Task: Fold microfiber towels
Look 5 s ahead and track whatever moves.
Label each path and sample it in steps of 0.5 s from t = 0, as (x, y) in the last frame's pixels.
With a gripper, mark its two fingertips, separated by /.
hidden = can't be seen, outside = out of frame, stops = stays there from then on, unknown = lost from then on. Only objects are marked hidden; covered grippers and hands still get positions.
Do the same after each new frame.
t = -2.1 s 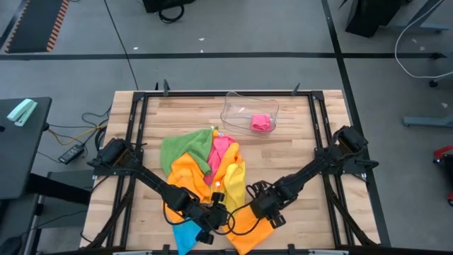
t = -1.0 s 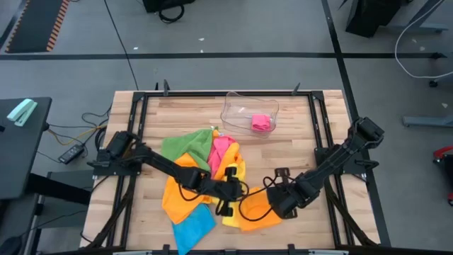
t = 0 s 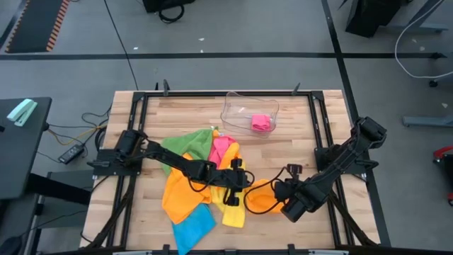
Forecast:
robot's left gripper: (251, 184)/(251, 186) (247, 189)/(247, 190) (246, 195)/(246, 196) (247, 198)/(246, 201) (248, 205)/(248, 207) (248, 209)/(247, 211) (248, 212)/(247, 213) (248, 214)/(248, 216) (248, 213)/(247, 219) (250, 212)/(247, 221) (250, 210)/(248, 220)
robot's right gripper: (284, 187)/(284, 186) (285, 185)/(285, 184) (282, 186)/(282, 185) (283, 187)/(283, 186) (283, 189)/(283, 188) (284, 196)/(284, 195) (287, 196)/(286, 193) (291, 199)/(290, 193) (293, 204)/(292, 196) (285, 214)/(283, 207) (282, 212)/(281, 206)

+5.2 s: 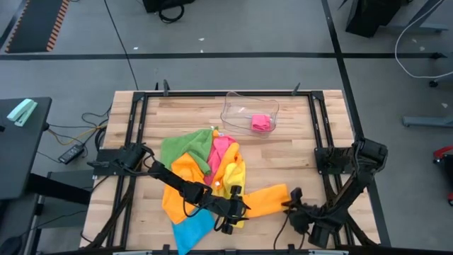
robot's left gripper: (250, 210)/(248, 219) (250, 211)/(248, 220) (250, 211)/(248, 220) (253, 211)/(251, 221) (253, 200)/(253, 208) (252, 203)/(252, 212) (249, 203)/(249, 212) stops
robot's right gripper: (283, 209)/(282, 203) (285, 203)/(284, 203) (283, 195)/(283, 195) (283, 196)/(283, 194) (288, 201)/(286, 194) (277, 209)/(276, 202) (270, 213)/(268, 207) (272, 207)/(268, 200) (271, 201)/(269, 194) (269, 199)/(267, 192) (270, 197)/(268, 190)

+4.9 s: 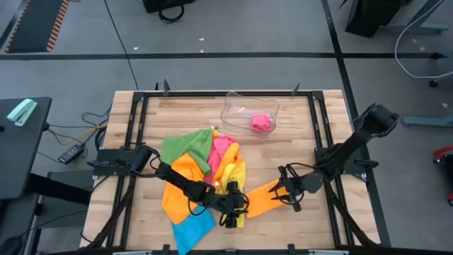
robot's right gripper: (270, 199)/(268, 192) (269, 201)/(267, 194) (262, 207)/(260, 200) (261, 212)/(258, 206) (261, 215)/(257, 204) (264, 217)/(260, 206) (271, 201)/(268, 191) (282, 194)/(279, 184) (260, 214)/(258, 204) (252, 214)/(250, 205) (256, 217)/(254, 206)

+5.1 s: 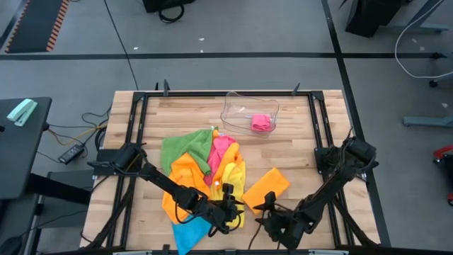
orange microfiber towel: (265, 191) (265, 191) (265, 191) (269, 188) (271, 192) (273, 202) (277, 212) (279, 216) (280, 219) (275, 218) (270, 217)
robot's left gripper: (244, 204)/(244, 211) (244, 203)/(243, 211) (233, 198)/(232, 205) (228, 199)/(228, 206) (229, 200)/(229, 206) (232, 202)/(233, 209) (242, 204)/(242, 213) (254, 212)/(252, 224) (272, 213)/(268, 229) (275, 214)/(271, 229) (275, 215)/(272, 226)
robot's right gripper: (255, 218)/(253, 207) (248, 220)/(245, 208) (251, 212)/(249, 201) (257, 208)/(256, 197) (265, 206)/(264, 204) (274, 227)/(273, 227) (277, 231)/(277, 230) (281, 230)/(281, 230) (279, 227)/(279, 227) (280, 226)/(279, 226) (272, 222)/(272, 221)

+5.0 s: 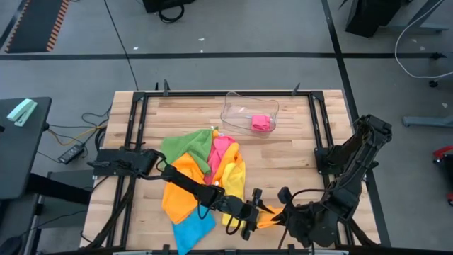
orange microfiber towel: (270, 217) (269, 218) (269, 225) (268, 221) (267, 213) (266, 205) (268, 193) (270, 192) (272, 194) (275, 206) (278, 218)
robot's left gripper: (275, 215)/(272, 226) (274, 219)/(273, 220) (270, 223)/(270, 225) (269, 225)/(269, 227) (271, 205)/(271, 208) (264, 195)/(266, 205) (260, 193)/(261, 202) (261, 194)/(262, 202) (260, 199)/(261, 206) (252, 205)/(252, 211) (249, 205)/(249, 211)
robot's right gripper: (272, 222)/(272, 221) (272, 223)/(272, 222) (276, 221)/(276, 221) (276, 225)/(276, 224) (272, 201)/(272, 201) (273, 191)/(273, 191) (274, 177)/(274, 177) (271, 176)/(271, 176) (275, 181)/(275, 180) (285, 229)/(285, 228) (276, 208)/(276, 207)

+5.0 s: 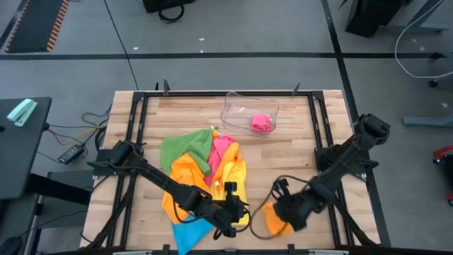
orange microfiber towel: (278, 218) (275, 214) (271, 209) (268, 201) (266, 194) stops
robot's left gripper: (249, 205)/(249, 211) (249, 205)/(249, 211) (249, 210)/(249, 216) (247, 206)/(246, 212) (250, 190)/(248, 194) (256, 167)/(255, 171) (265, 170)/(264, 176) (268, 178)/(267, 186) (270, 176)/(270, 186) (268, 171)/(269, 181) (267, 177)/(267, 178)
robot's right gripper: (276, 208)/(276, 207) (270, 201)/(270, 200) (278, 239)/(277, 238) (265, 207)/(265, 207) (261, 176)/(259, 170) (265, 164)/(263, 152) (273, 179)/(274, 168) (276, 185)/(276, 173) stops

